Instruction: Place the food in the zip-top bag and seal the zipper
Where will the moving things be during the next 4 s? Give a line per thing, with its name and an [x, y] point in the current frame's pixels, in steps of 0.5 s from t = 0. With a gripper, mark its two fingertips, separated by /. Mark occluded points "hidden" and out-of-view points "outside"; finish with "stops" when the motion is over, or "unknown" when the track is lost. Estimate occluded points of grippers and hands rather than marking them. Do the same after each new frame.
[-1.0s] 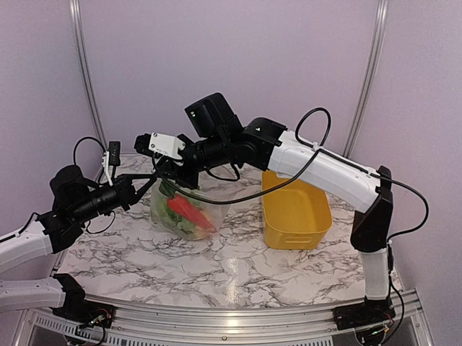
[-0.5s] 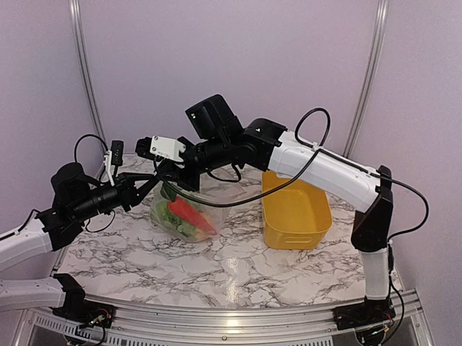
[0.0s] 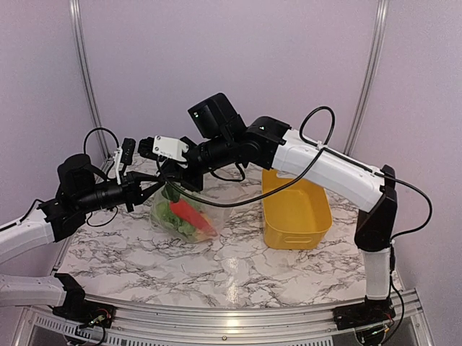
clear zip-top bag of toy food: [188, 209] [186, 208] [184, 208] [182, 205] [187, 202] [190, 199] [191, 165] [184, 204] [174, 226]
robot's left gripper: [165, 181]/[165, 181] [158, 179]/[158, 179] [156, 178]/[156, 178] [150, 172]/[150, 172] [145, 171]/[145, 171] [150, 167]/[150, 167] [161, 137]/[161, 137] [131, 164]/[142, 165] [119, 162]/[134, 163]
robot's right gripper: [159, 179]/[160, 177] [160, 174]/[161, 172] [170, 175]/[170, 173] [194, 169]/[194, 167] [226, 160]/[226, 159] [234, 159]/[234, 157] [236, 143]/[237, 142] [232, 195]/[232, 183] [257, 162]/[262, 147]

